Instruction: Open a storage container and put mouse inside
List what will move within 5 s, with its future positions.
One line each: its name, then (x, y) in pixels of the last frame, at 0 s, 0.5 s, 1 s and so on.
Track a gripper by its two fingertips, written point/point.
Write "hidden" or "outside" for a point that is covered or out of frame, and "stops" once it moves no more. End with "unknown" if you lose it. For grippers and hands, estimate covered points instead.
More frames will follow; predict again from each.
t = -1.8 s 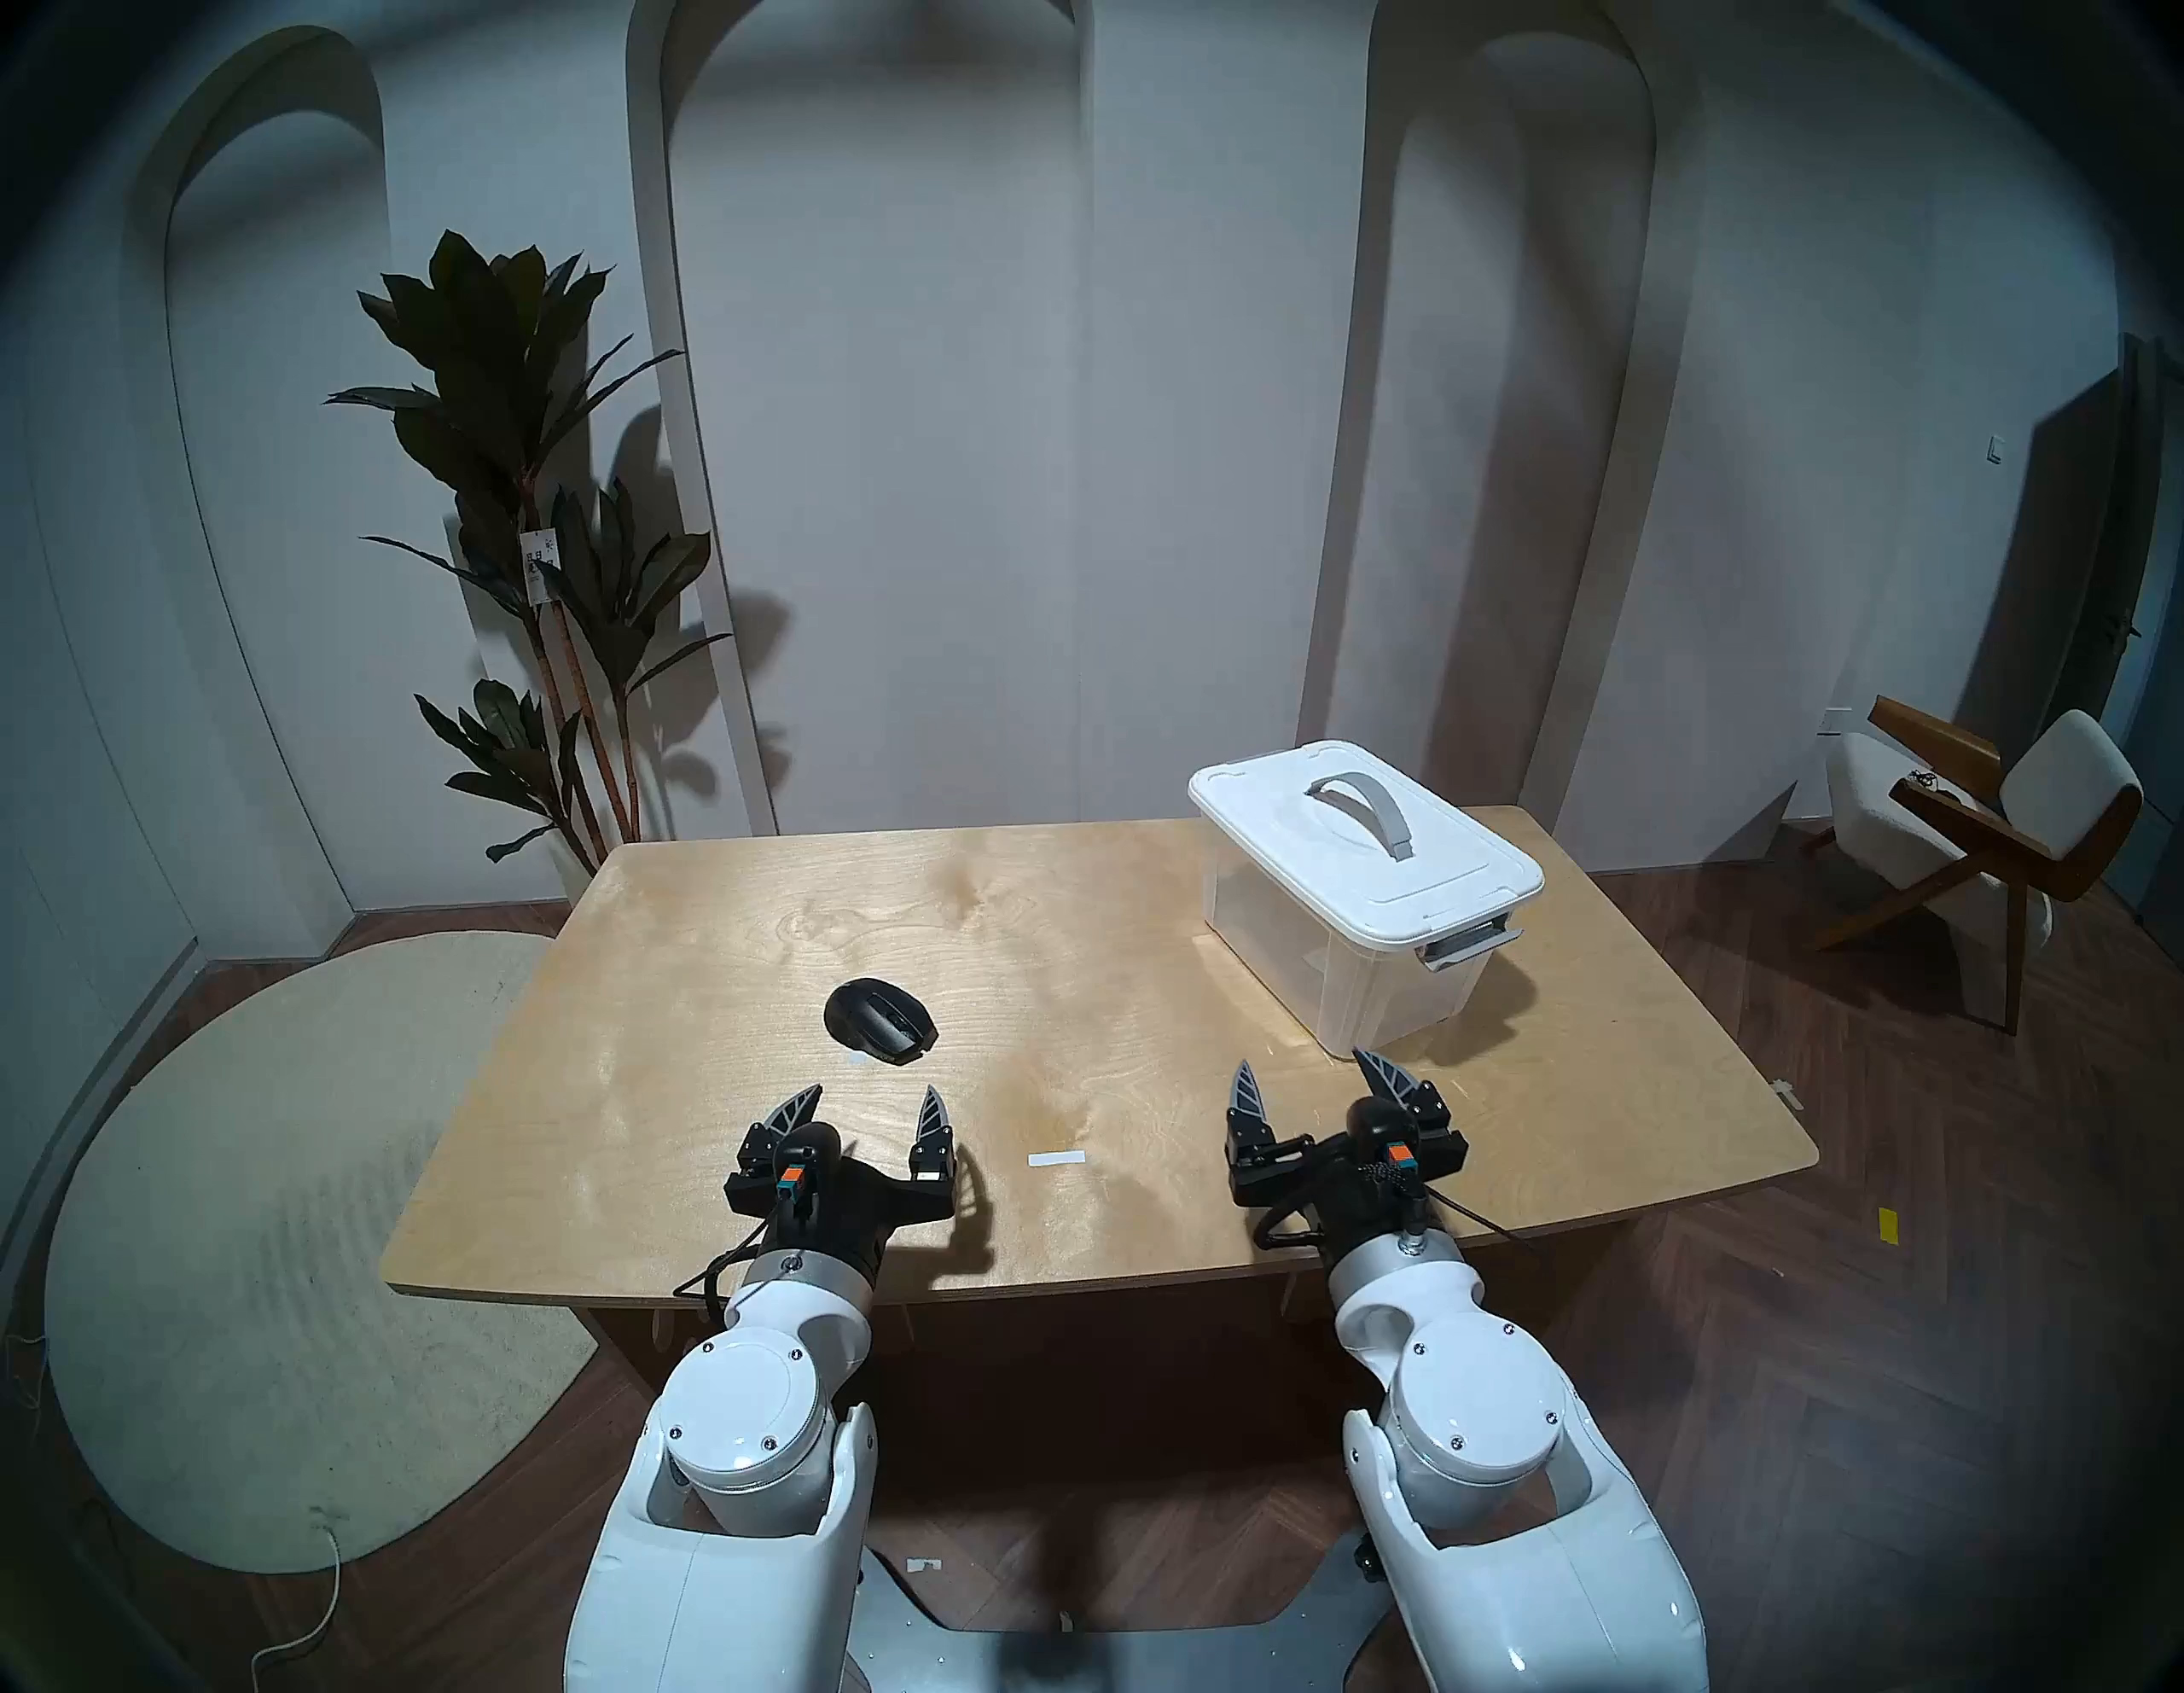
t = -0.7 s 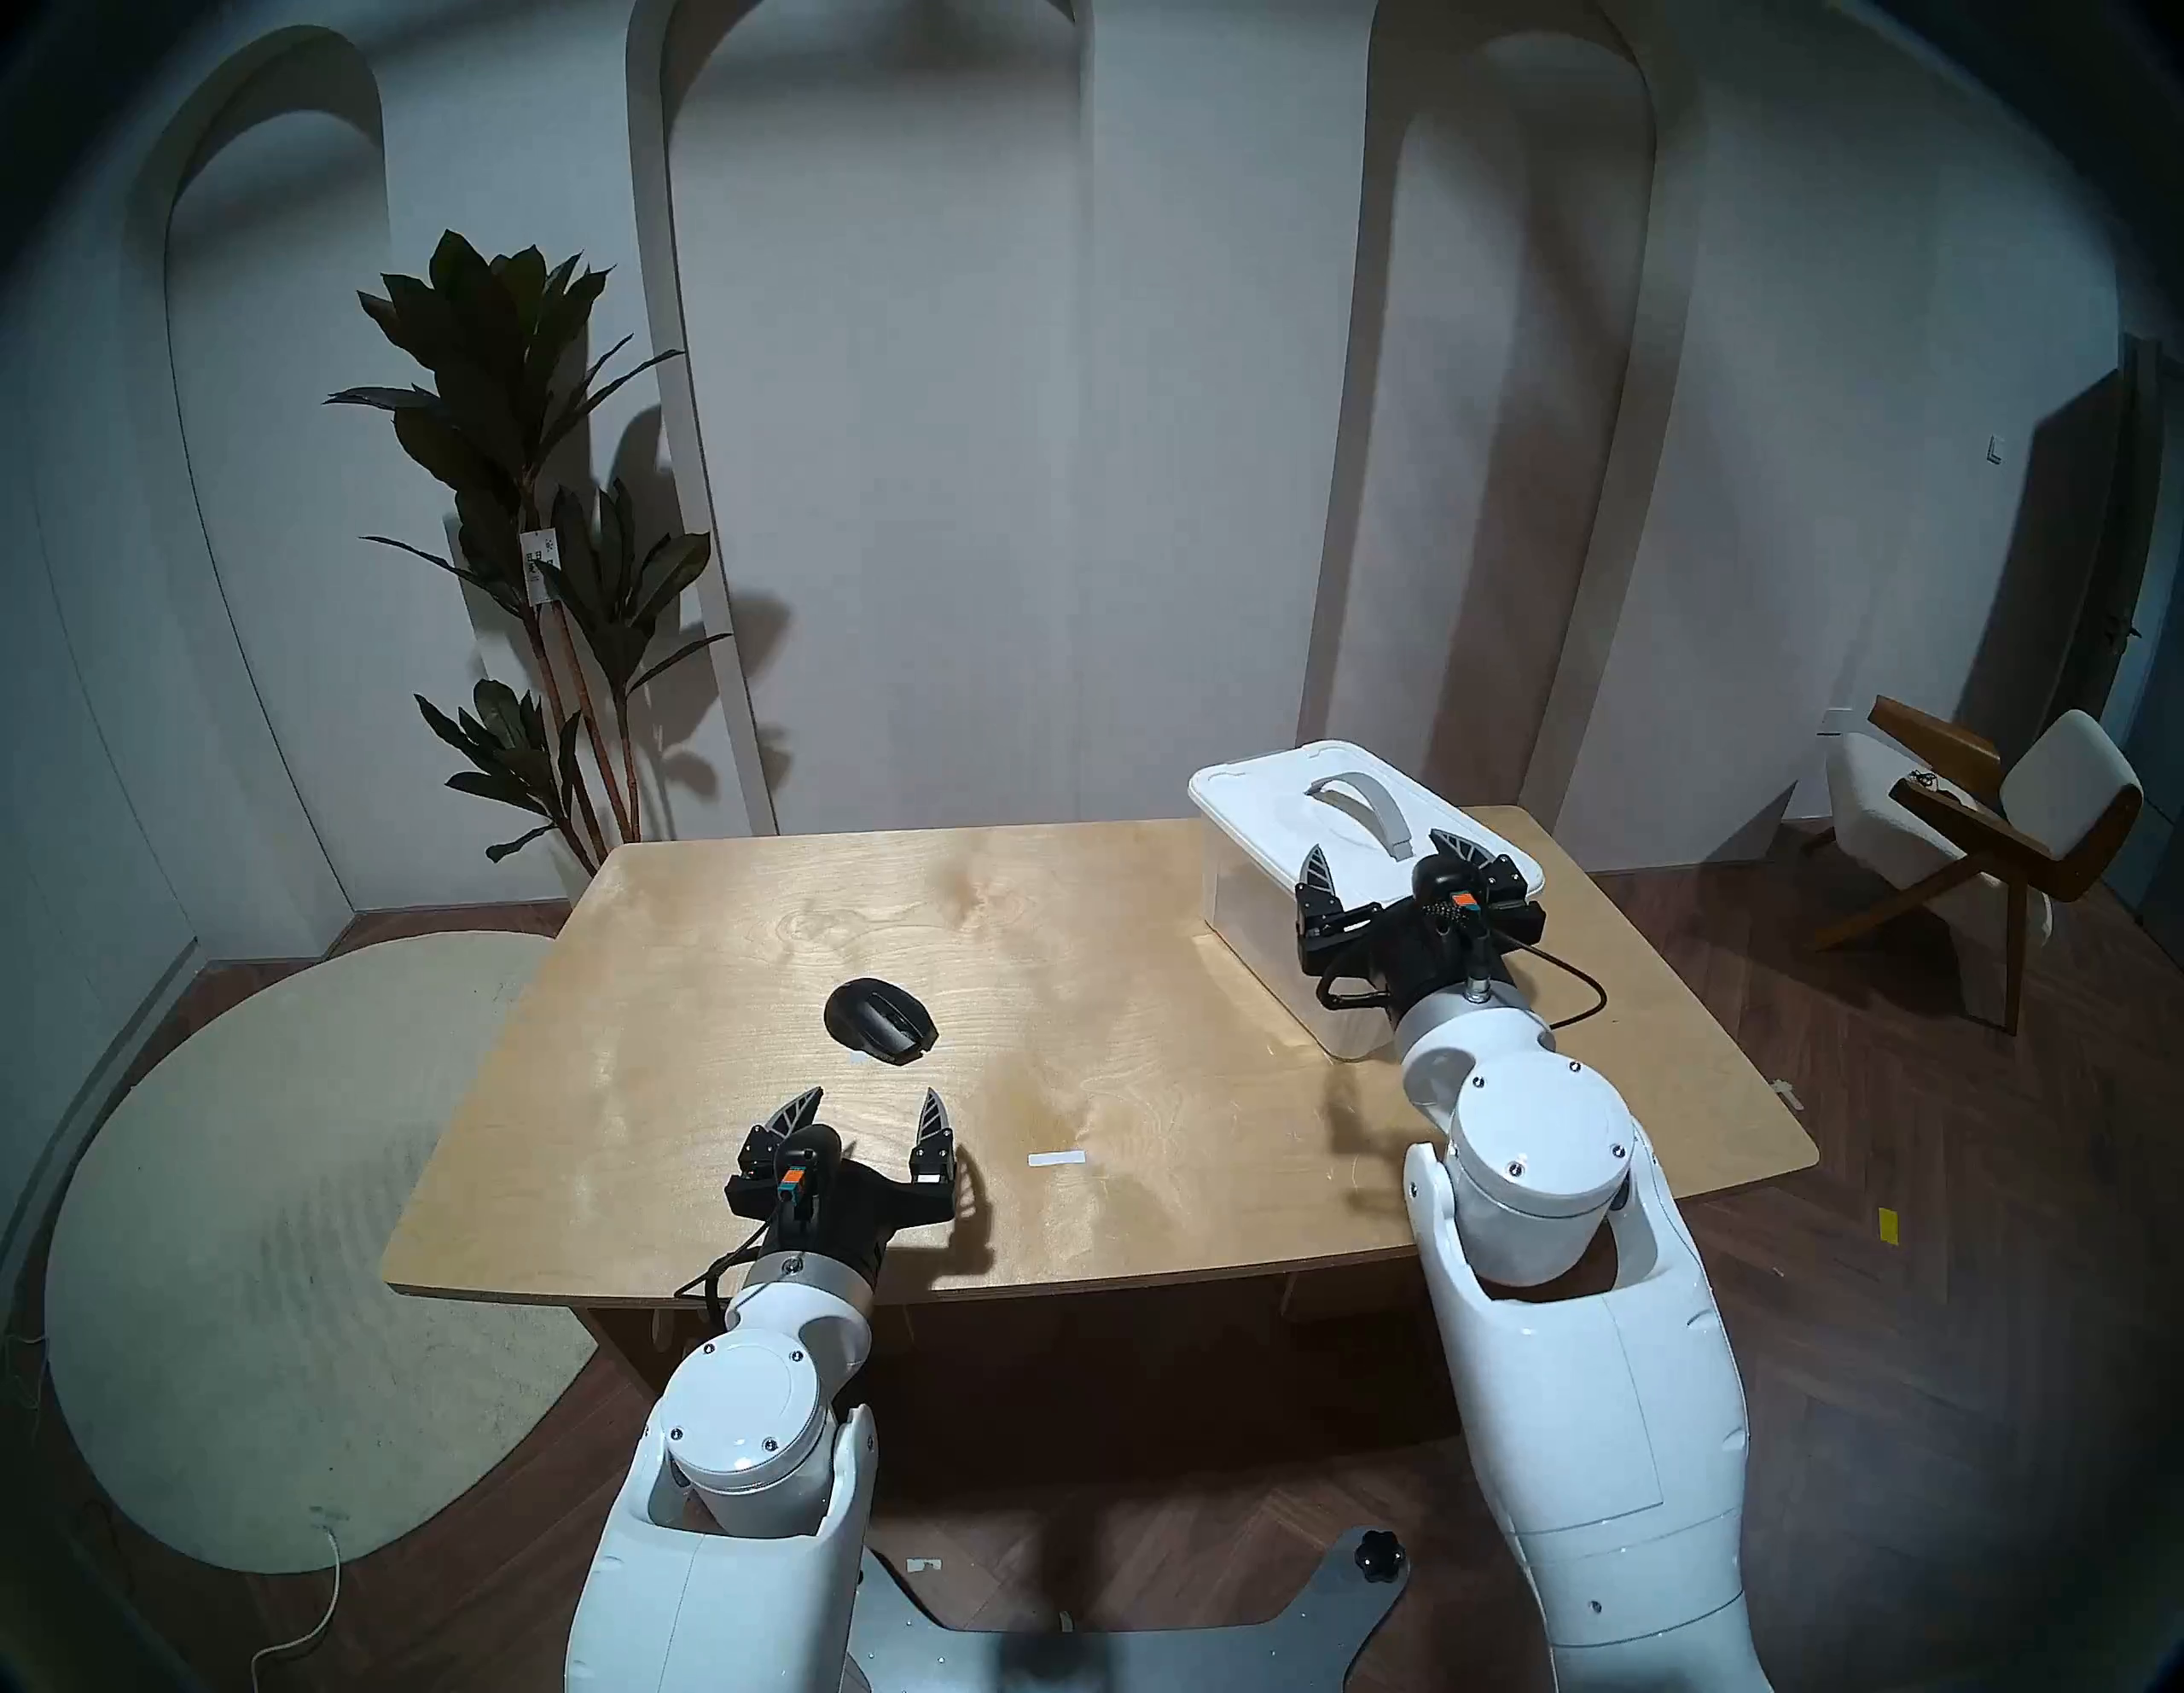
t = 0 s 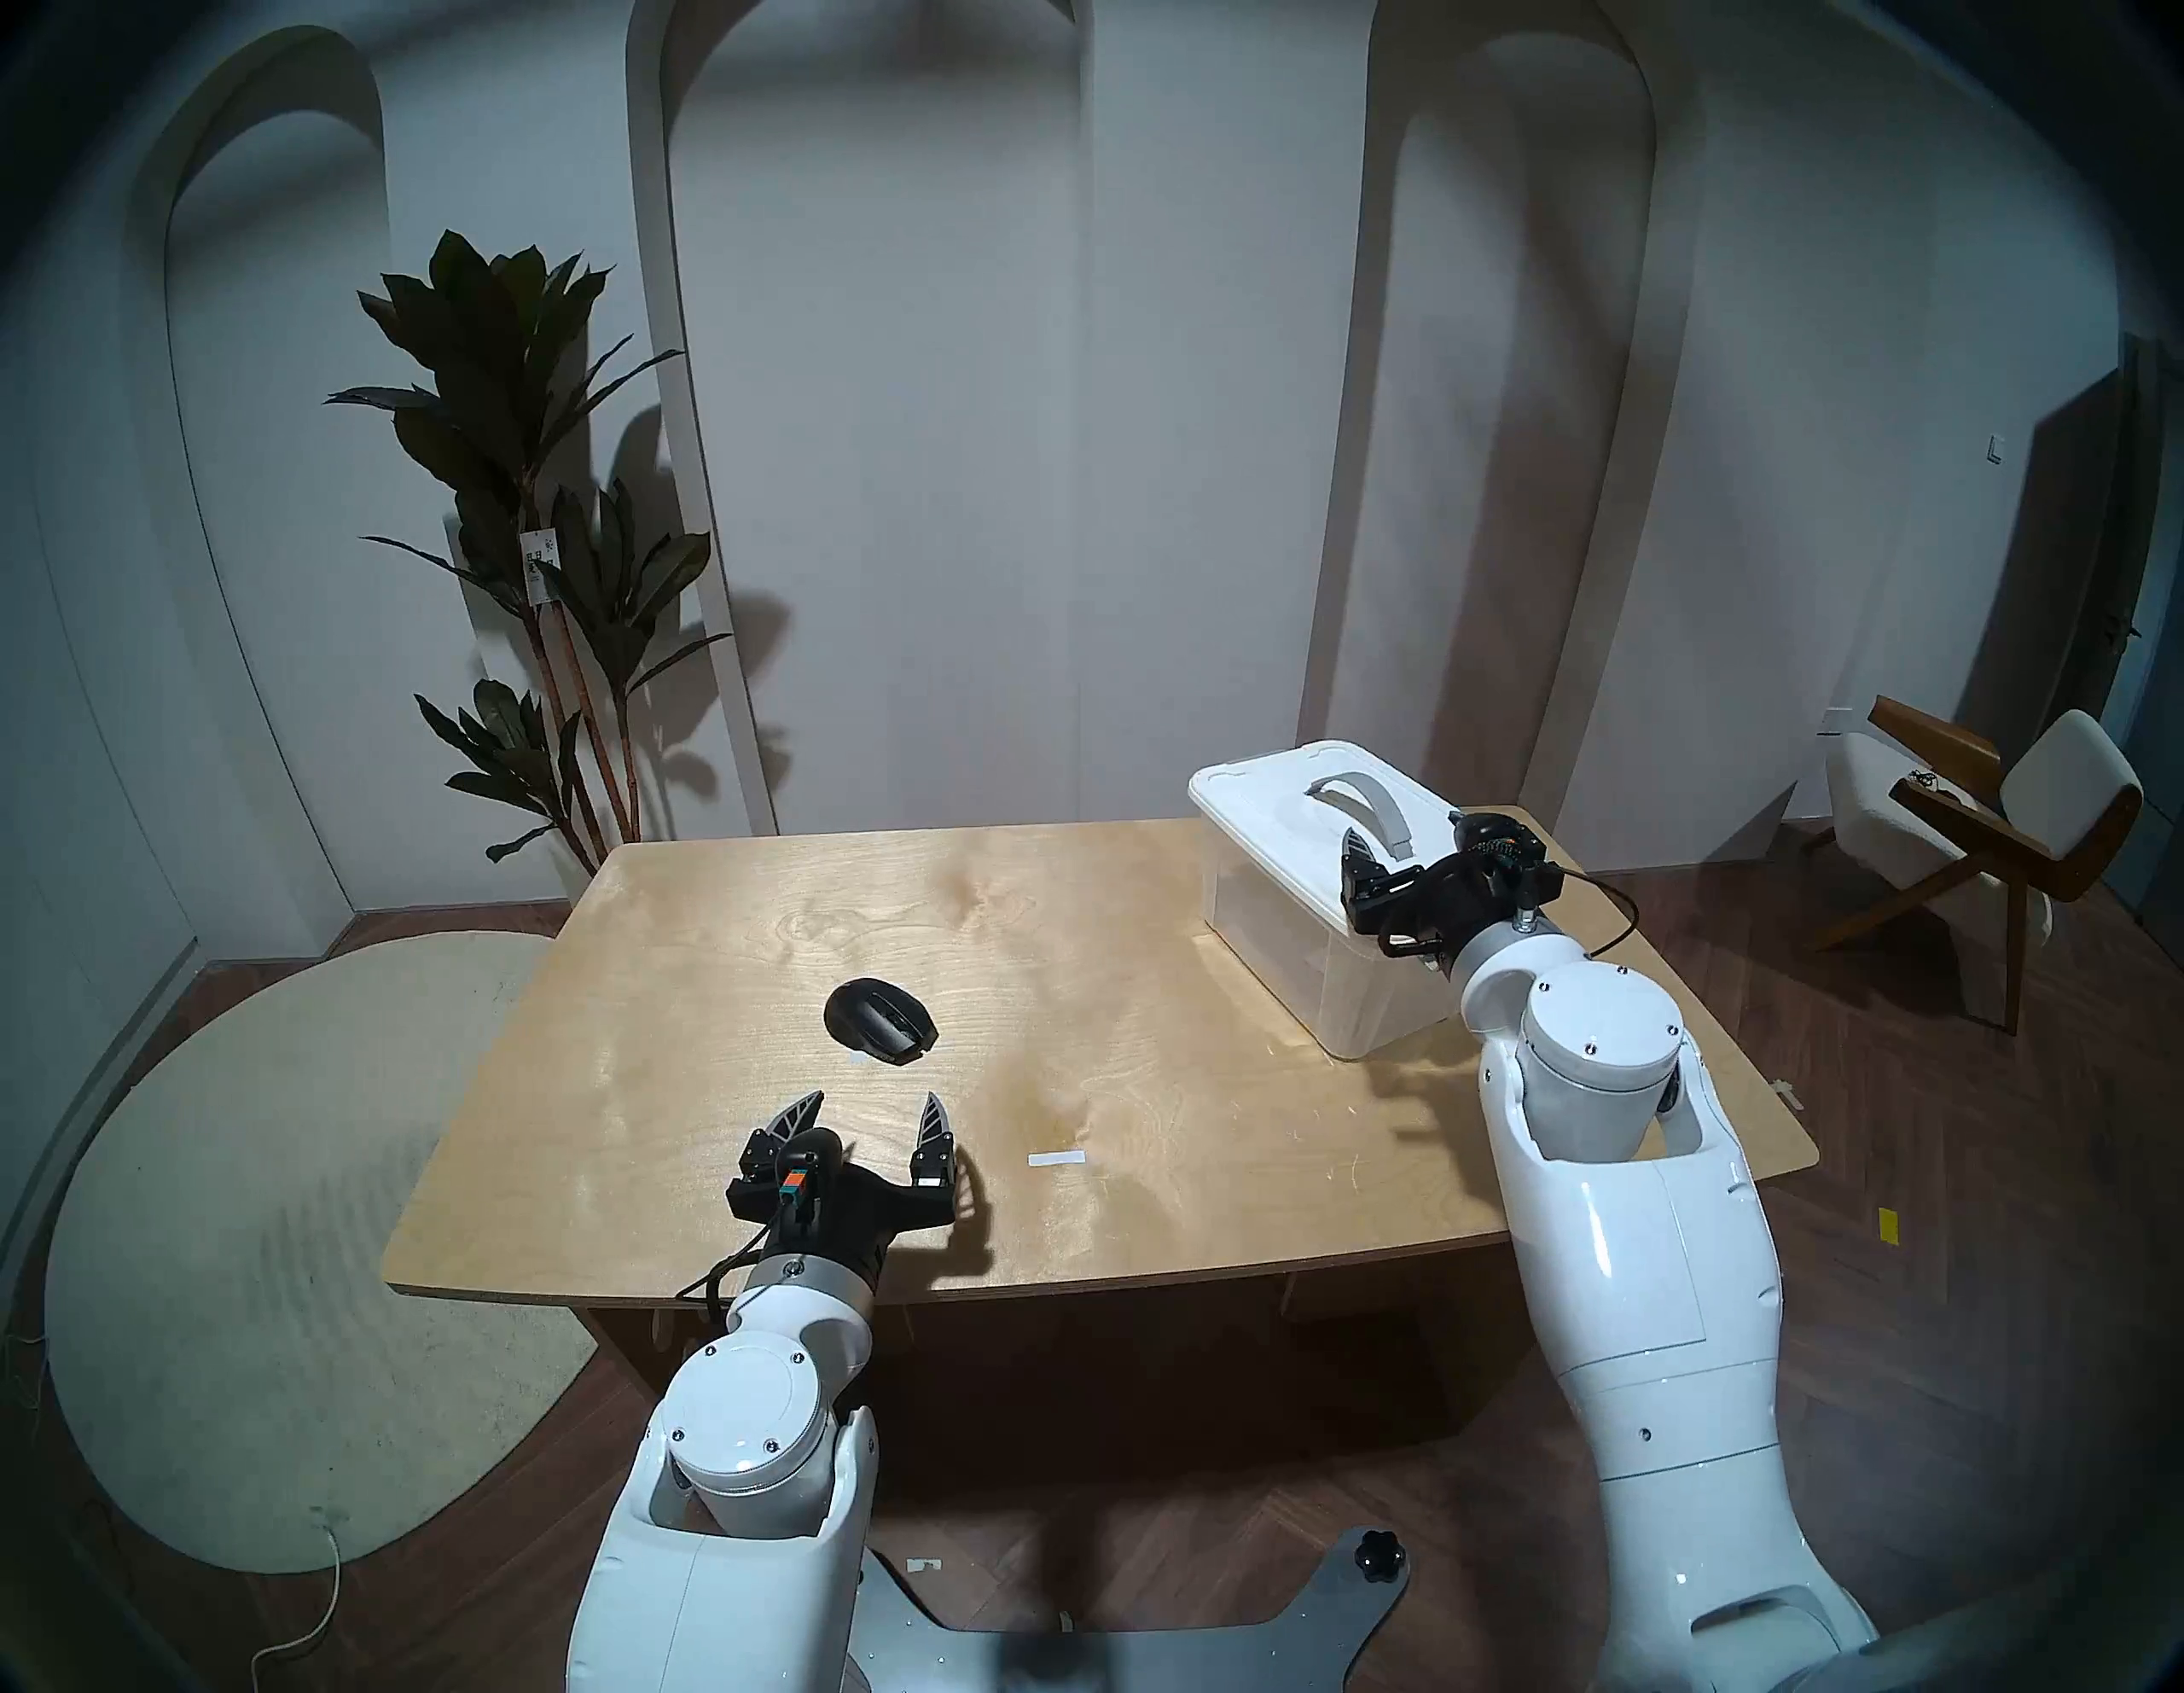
white lid with grey handle: (1362, 836) (1362, 836) (1362, 836) (1364, 833) (1381, 779) (1402, 712) (1422, 645) (1607, 653) (1720, 782) (1707, 938) (1672, 966)
clear plastic storage container: (1355, 911) (1355, 911) (1355, 911) (1358, 906) (1347, 899) (1334, 892) (1320, 885) stops
robot's right gripper: (1433, 812)/(1338, 829) (1426, 808)/(1339, 822) (1402, 797)/(1319, 813) (1402, 803)/(1322, 816) (1347, 787)/(1336, 789) (1333, 741)/(1322, 744) (1428, 619)/(1416, 622) (1660, 629)/(1646, 629) (1779, 769)/(1765, 767) (1740, 955)/(1728, 952) (1699, 952)/(1688, 949)

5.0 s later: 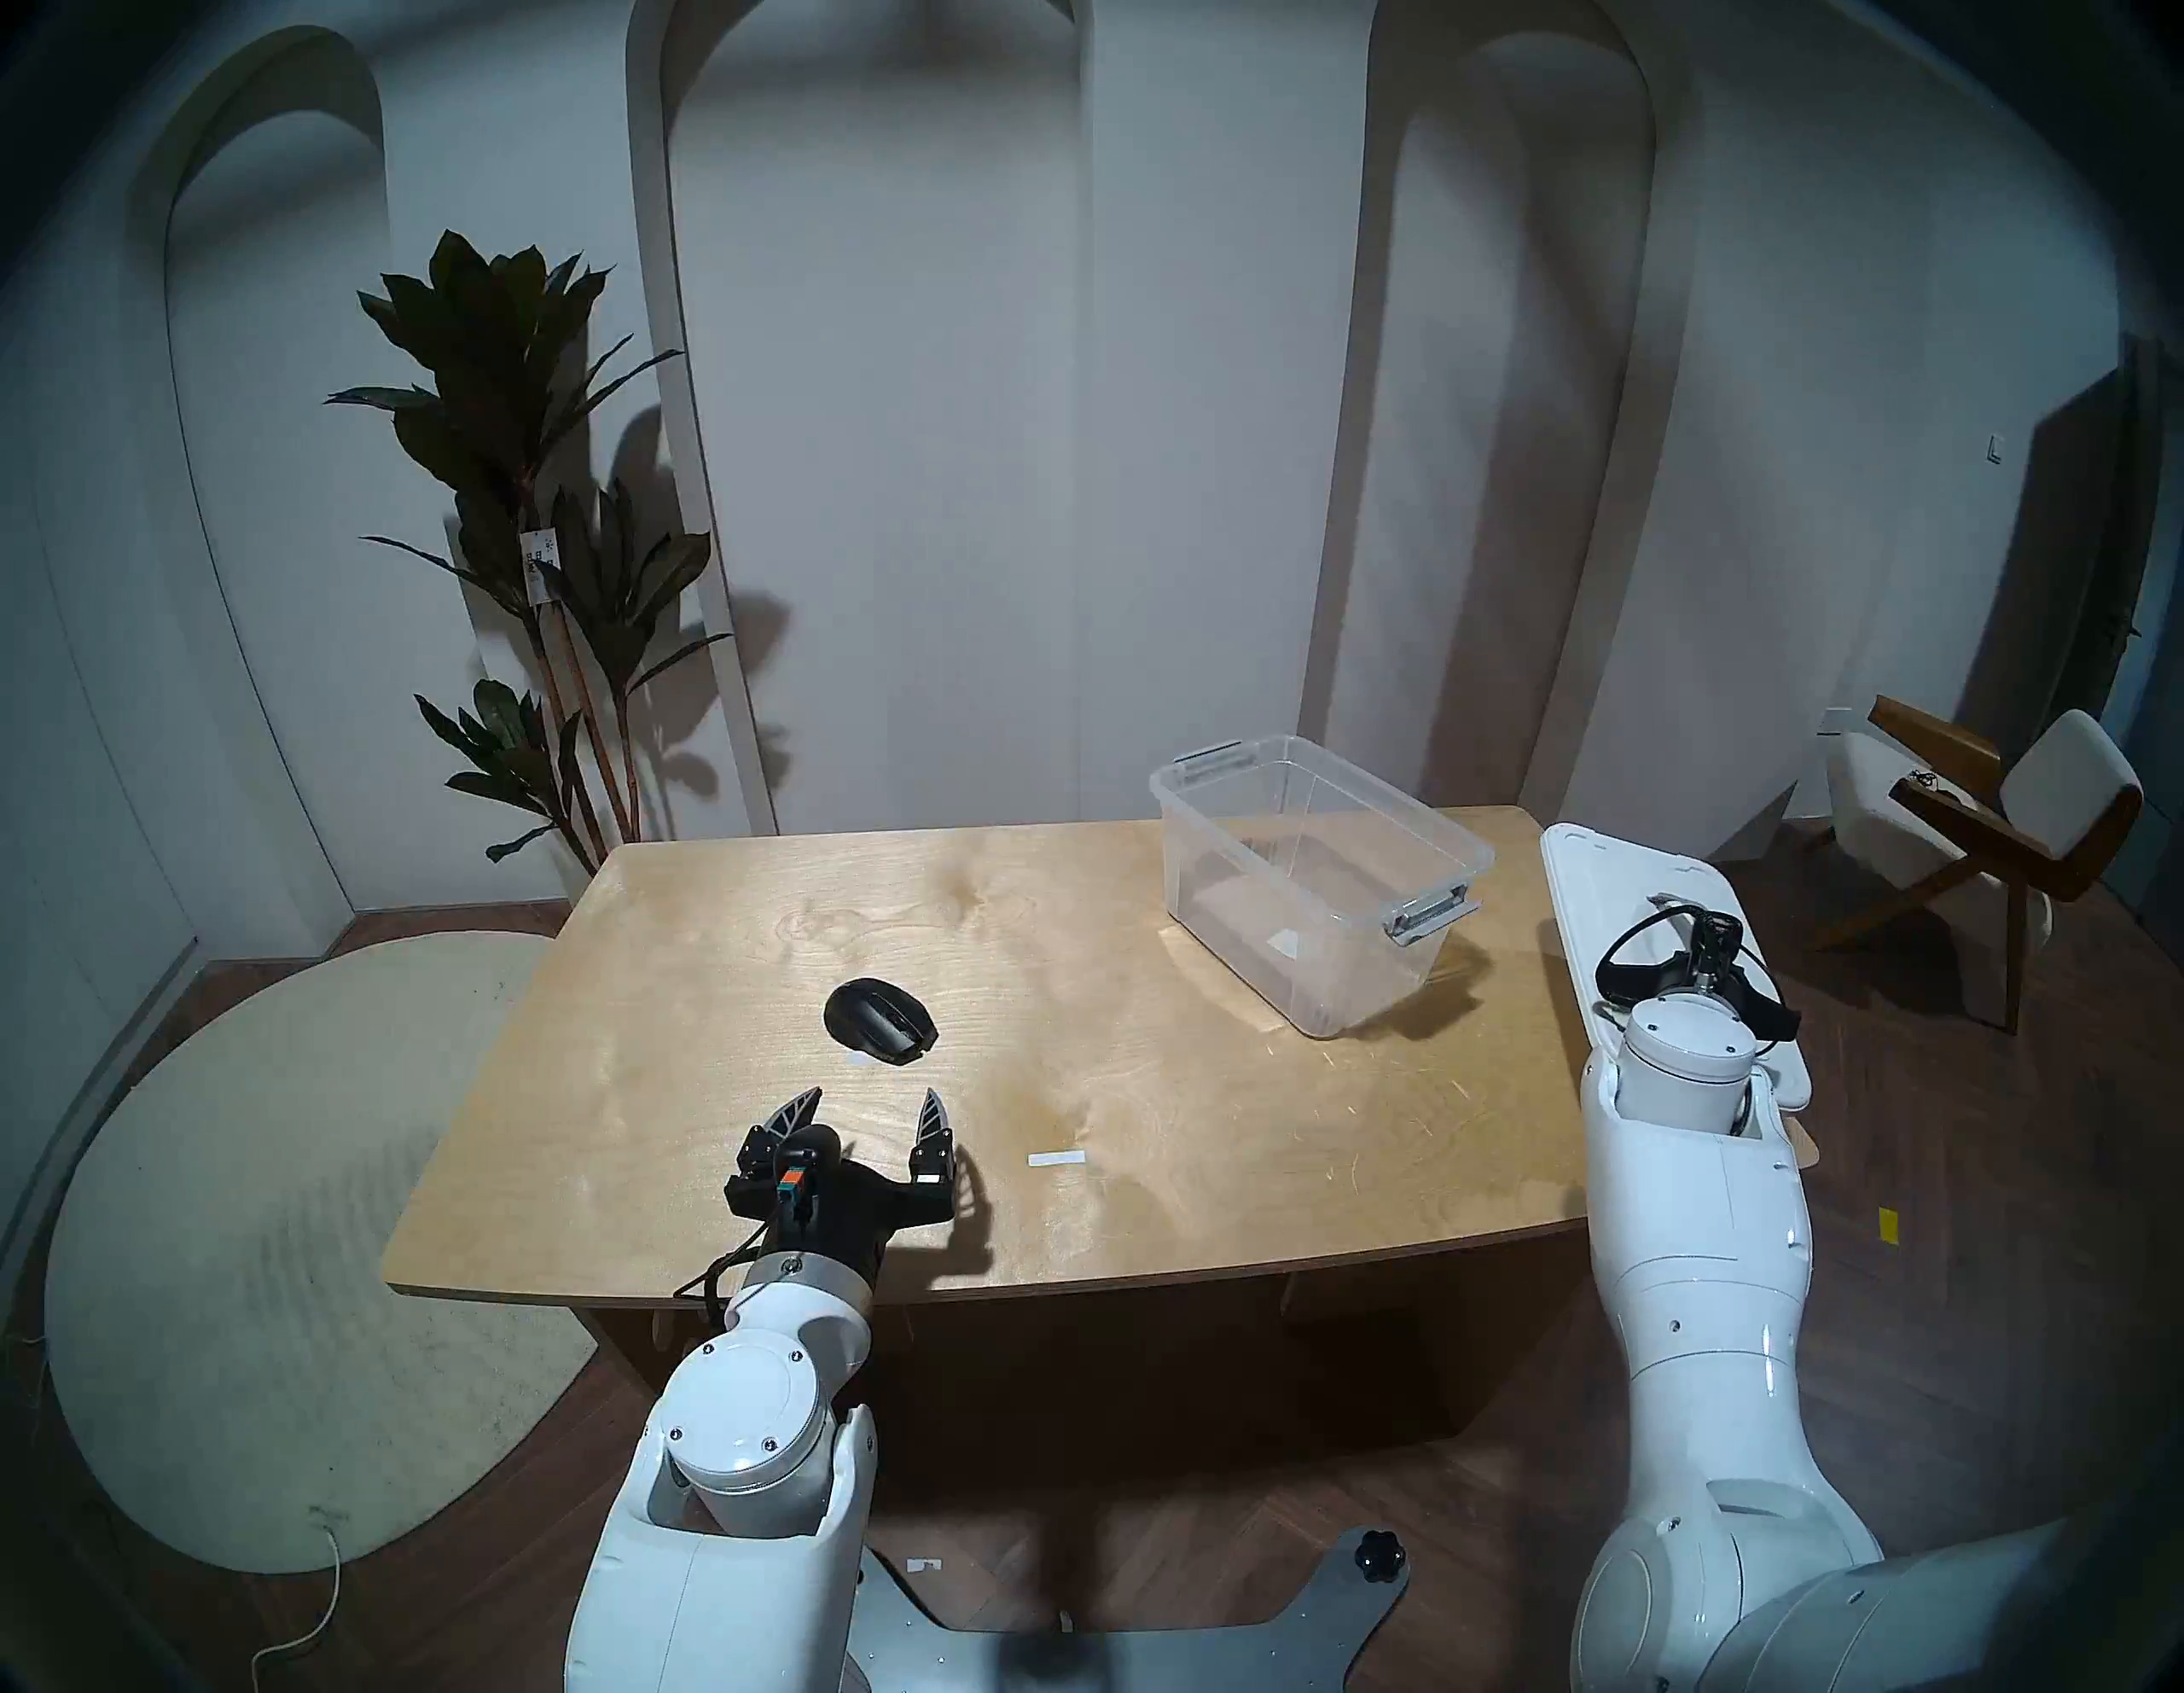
white lid with grey handle: (1672, 966) (1611, 1014) stops
robot's left gripper: (813, 1096)/(917, 1097) (813, 1096)/(917, 1097) (813, 1097)/(917, 1097) (813, 1097)/(917, 1098) (813, 1096)/(917, 1097) (813, 1096)/(917, 1097) (813, 1096)/(917, 1097) (827, 1103)/(930, 1098) (878, 1130)/(976, 1117) (914, 1118)/(1008, 1101) (917, 1103)/(1007, 1081)
robot's right gripper: (1699, 952)/(1688, 949) (1695, 949)/(1606, 933) (1643, 931)/(1547, 922) (1689, 940)/(1590, 948) (1735, 934)/(1631, 949) (1754, 952)/(1652, 944) stops

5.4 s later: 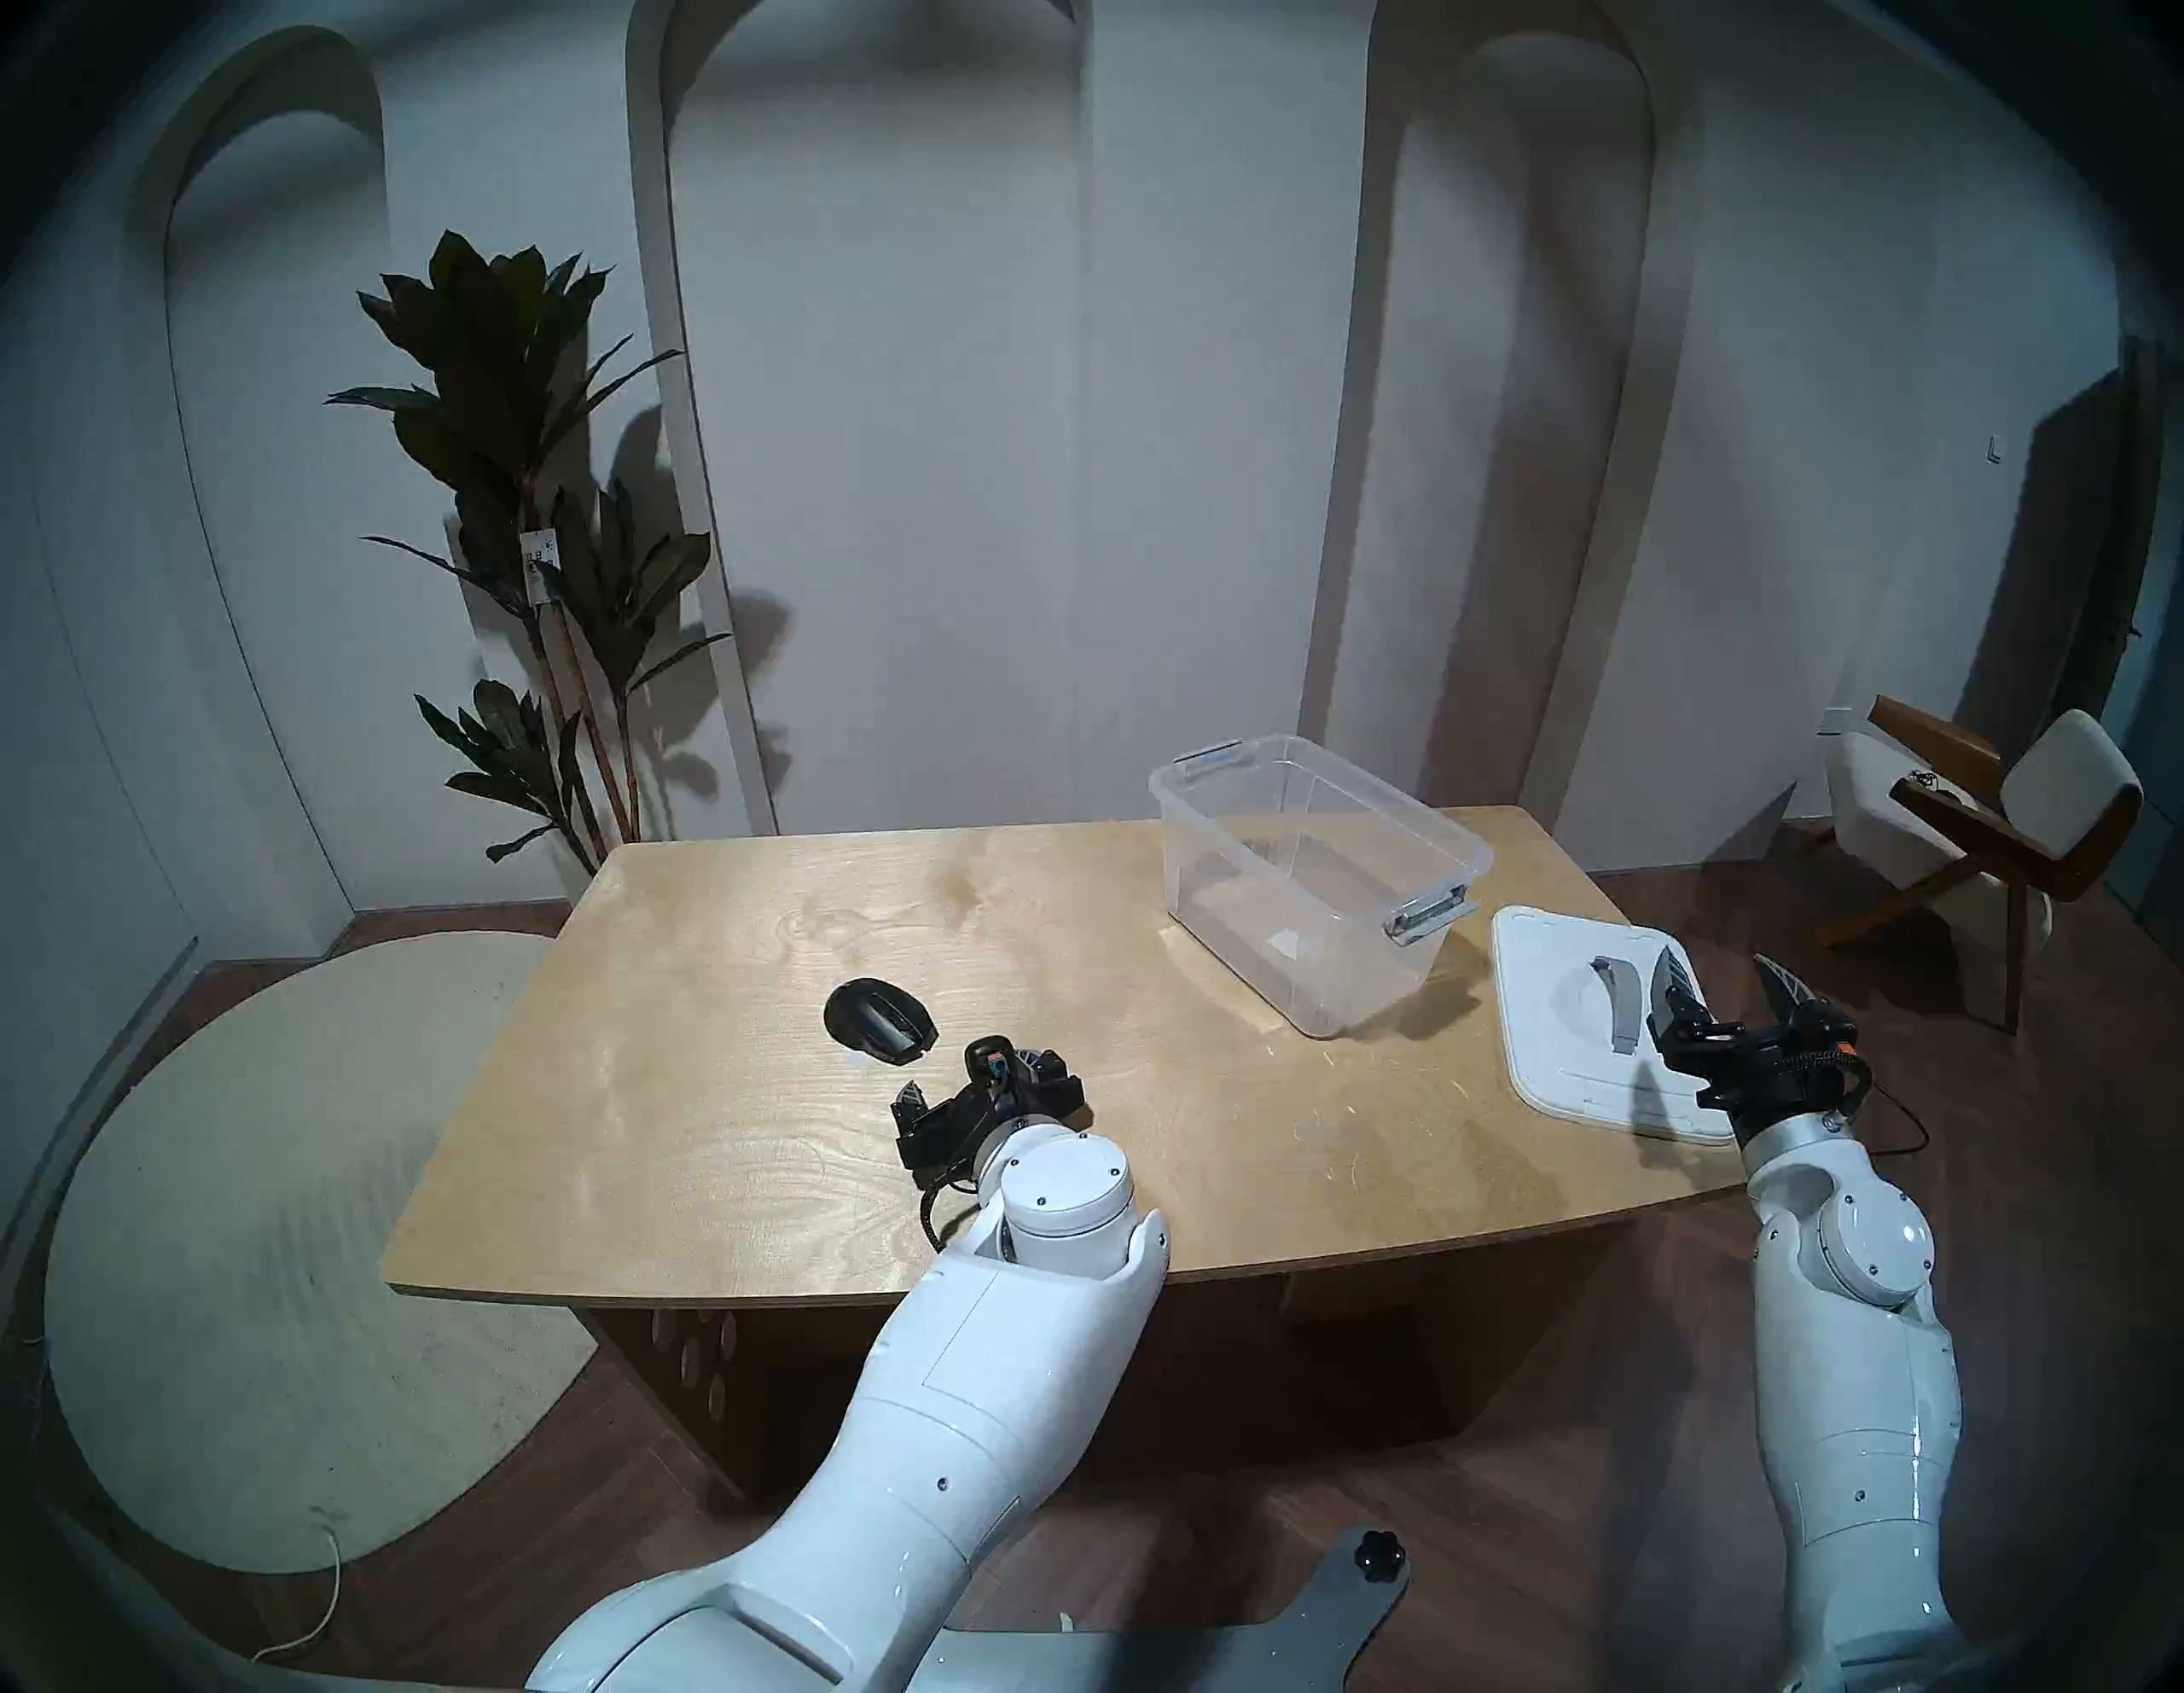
black computer mouse: (880, 1021) (880, 1021) (880, 1021) (880, 1021) (880, 1021) (880, 1021) (880, 1021) (882, 1012) (913, 954) (958, 801) (1052, 642)
robot's left gripper: (905, 1090)/(990, 1061) (888, 1089)/(965, 1049) (881, 1090)/(951, 1043) (876, 1089)/(943, 1039) (868, 1075)/(936, 1029) (859, 1067)/(928, 1022) (849, 1062)/(917, 1016) (844, 1053)/(911, 1008) (880, 1004)/(915, 986) (936, 837)/(974, 825) (996, 664)/(1037, 657)

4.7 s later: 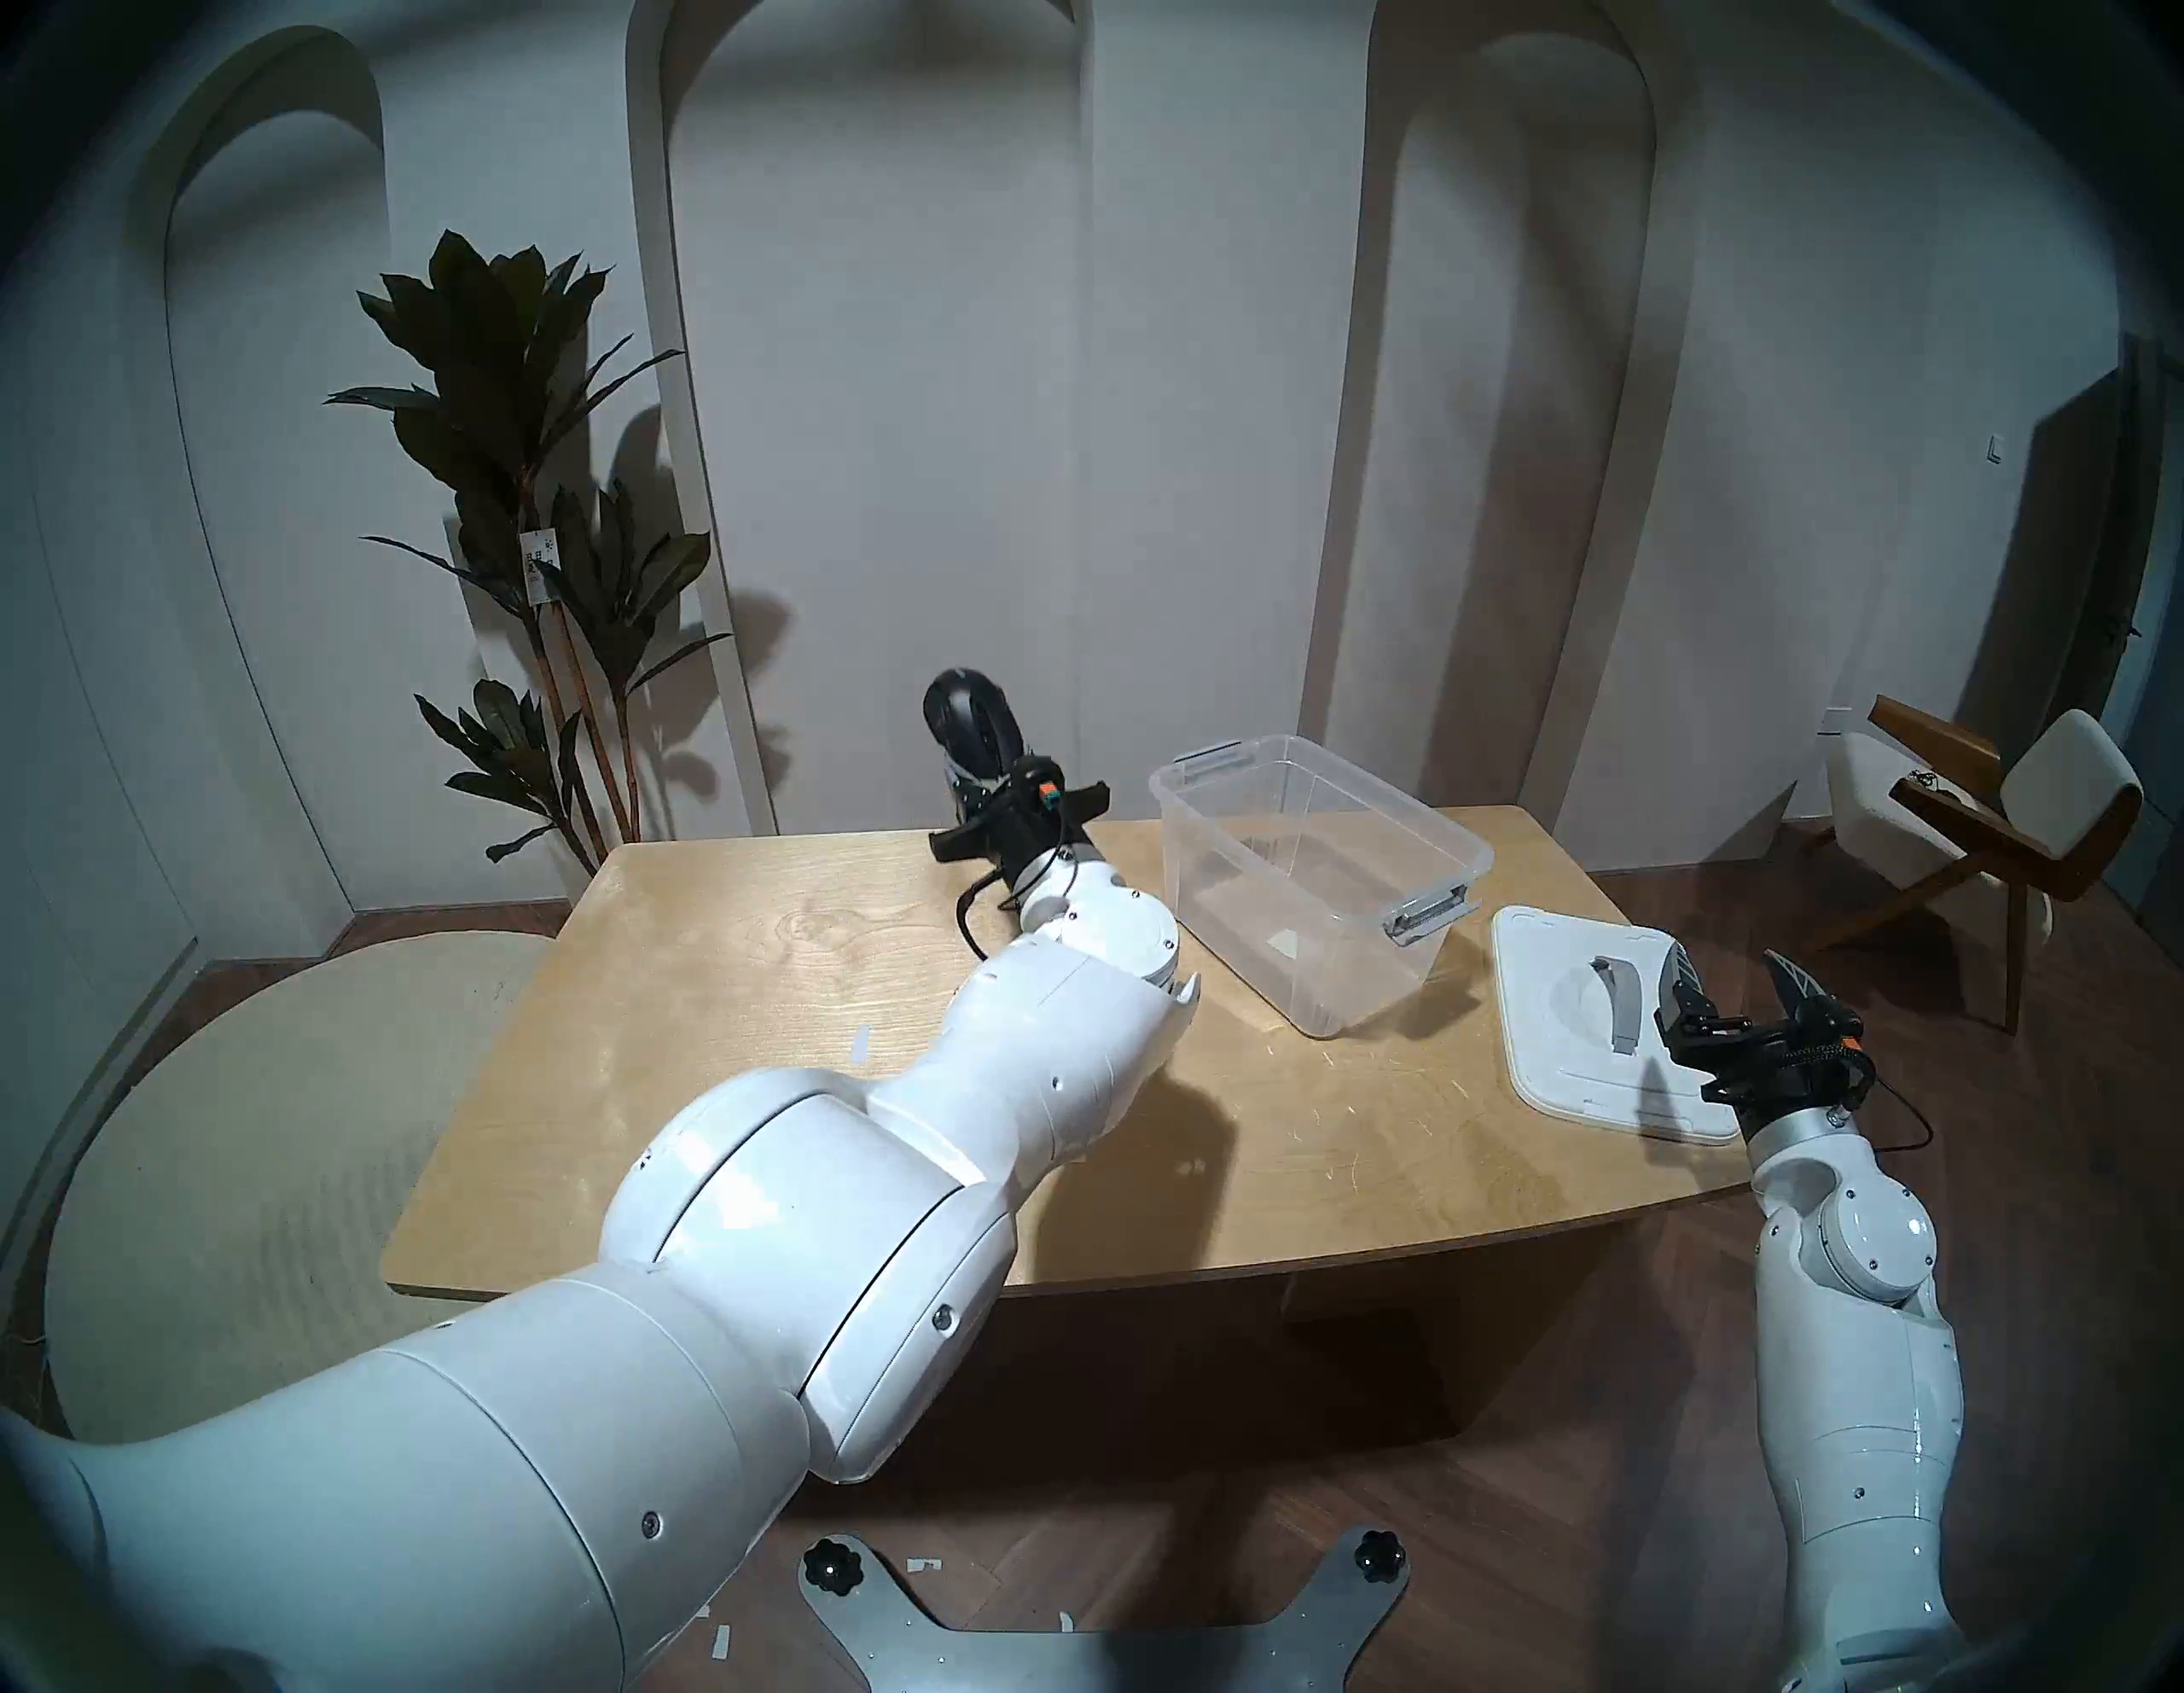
black computer mouse: (976, 724) (1102, 587) (1242, 584) (1245, 664) (1310, 727) (1308, 881) (1294, 963) stops
robot's left gripper: (945, 757)/(983, 746) (1068, 616)/(1111, 614) (1196, 589)/(1231, 612) (1202, 657)/(1209, 694) (1280, 701)/(1267, 735) (1289, 704)/(1256, 775) (1207, 623)/(1217, 707) (959, 565)/(1024, 622) (850, 643)/(930, 668) (804, 678)/(886, 699) (786, 670)/(871, 686)

